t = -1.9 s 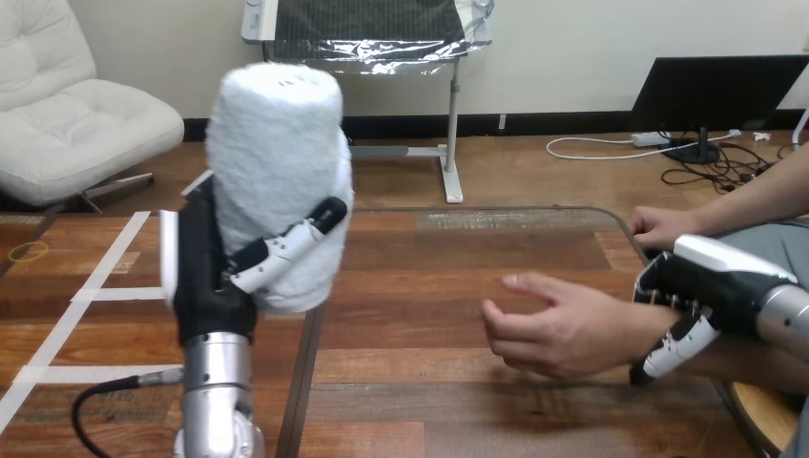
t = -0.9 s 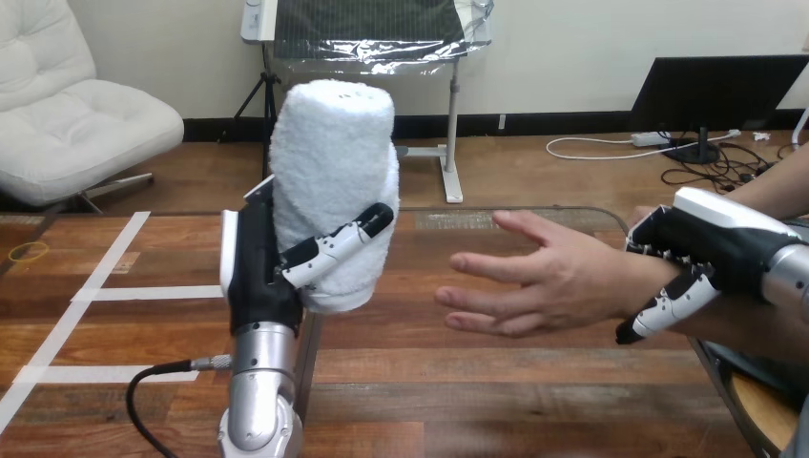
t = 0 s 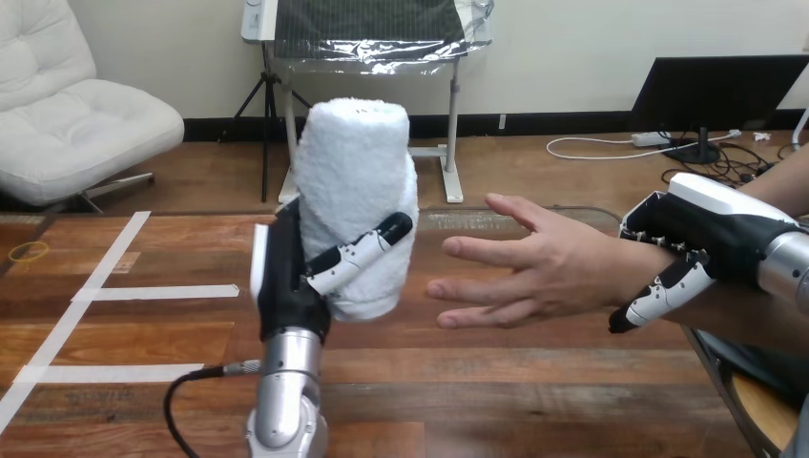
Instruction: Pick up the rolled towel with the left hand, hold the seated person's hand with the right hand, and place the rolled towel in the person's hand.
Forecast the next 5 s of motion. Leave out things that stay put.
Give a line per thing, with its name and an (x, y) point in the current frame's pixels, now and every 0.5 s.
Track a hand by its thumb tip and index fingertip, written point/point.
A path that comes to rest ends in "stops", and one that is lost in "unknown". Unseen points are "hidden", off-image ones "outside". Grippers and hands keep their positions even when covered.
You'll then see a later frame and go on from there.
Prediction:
rolled white towel: (356, 209) (379, 212) (398, 204) (397, 201) (392, 200) (394, 202) (398, 204) (408, 207) (427, 212) (445, 217) (452, 219)
left robot hand: (407, 219)/(377, 170) (428, 220)/(397, 172) (449, 212)/(417, 164) (448, 207)/(416, 160) (442, 204)/(411, 159) (445, 205)/(413, 160) (449, 207)/(417, 162) (458, 212)/(427, 165) (475, 220)/(446, 169) (492, 227)/(465, 174) (498, 231)/(472, 176)
right robot hand: (612, 328)/(627, 252) (610, 327)/(625, 251) (606, 325)/(621, 249) (603, 323)/(619, 247) (601, 325)/(617, 249) (600, 326)/(617, 250) (600, 326)/(617, 250) (600, 327)/(616, 251) stops
human hand on the left: (485, 199)/(442, 245) (482, 200)/(439, 243) (478, 205)/(434, 241) (472, 218)/(428, 250) (470, 227)/(422, 265) (469, 228)/(421, 268) (468, 227)/(421, 267) (470, 224)/(422, 264) (477, 217)/(424, 256) (484, 210)/(426, 248) (489, 207)/(430, 231)

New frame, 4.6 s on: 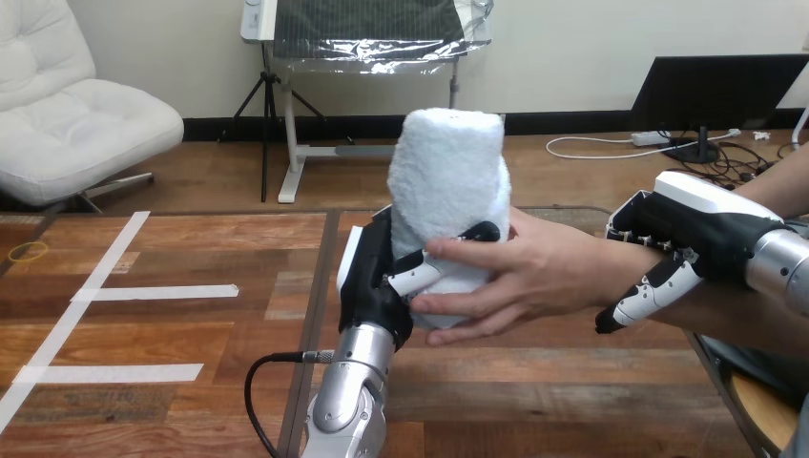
rolled white towel: (449, 218) (452, 219) (456, 221) (458, 221) (460, 218) (463, 215) (463, 214) (465, 214) (468, 211) (472, 208) (476, 206)
left robot hand: (496, 229)/(469, 175) (498, 232)/(473, 176) (501, 234)/(476, 178) (502, 234)/(478, 178) (504, 231)/(481, 175) (506, 228)/(483, 172) (506, 228)/(484, 171) (507, 228)/(485, 171) (508, 224)/(488, 168) (507, 218)/(491, 164) (494, 198)/(491, 158)
human hand on the left: (485, 209)/(426, 247) (490, 207)/(431, 227) (494, 206)/(437, 208) (496, 204)/(439, 198) (498, 203)/(441, 194) (500, 201)/(442, 191) (501, 200)/(443, 189) (502, 200)/(445, 189) (504, 197)/(449, 182) (509, 194)/(455, 178) (512, 191)/(459, 171)

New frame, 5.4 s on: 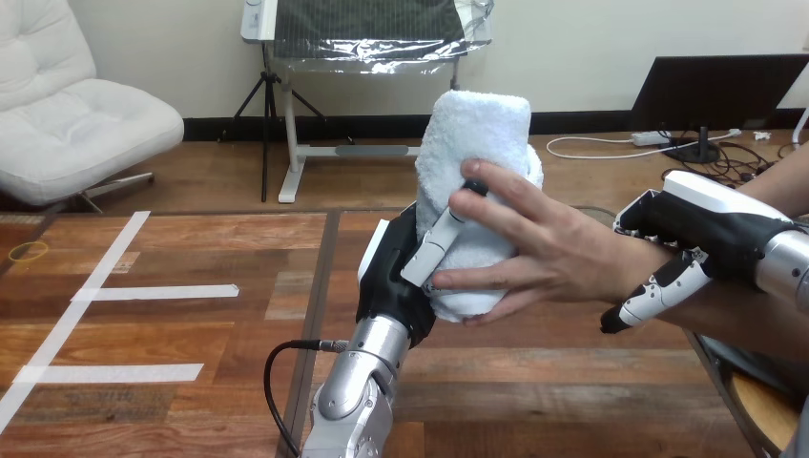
rolled white towel: (478, 204) (476, 202) (471, 203) (471, 204) (473, 204) (476, 203) (480, 199) (485, 191) (494, 179) (498, 173) (501, 172)
left robot hand: (480, 181)/(489, 152) (463, 172)/(482, 144) (434, 164)/(471, 138) (418, 162)/(463, 134) (410, 163)/(459, 131) (403, 163)/(455, 129) (402, 160)/(452, 126) (401, 156)/(447, 122) (396, 146)/(438, 114) (373, 132)/(418, 98) (331, 131)/(381, 93)
right robot hand: (603, 328)/(621, 251) (603, 327)/(620, 250) (601, 326)/(619, 249) (601, 325)/(618, 248) (601, 327)/(618, 250) (602, 327)/(618, 250) (601, 326)/(619, 249) (590, 319)/(614, 242) (572, 298)/(598, 216) (565, 293)/(581, 197) (565, 296)/(581, 198)
human hand on the left: (514, 189)/(461, 167) (512, 187)/(461, 164) (509, 187)/(457, 165) (509, 189)/(456, 166) (511, 189)/(459, 168) (514, 188)/(463, 169) (519, 184)/(470, 165) (527, 176)/(480, 155) (536, 166)/(494, 146) (542, 162)/(498, 143) (545, 163)/(500, 145)

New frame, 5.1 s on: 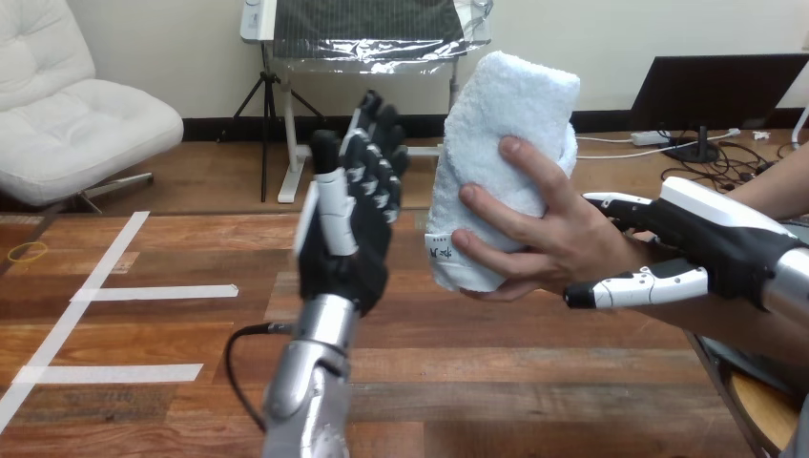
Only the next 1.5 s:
left robot hand: (322, 132)/(373, 92) (278, 138)/(336, 89) (243, 163)/(313, 105) (216, 197)/(303, 133)
right robot hand: (565, 297)/(582, 199) (574, 275)/(585, 200) (588, 264)/(590, 199) (611, 253)/(608, 186)

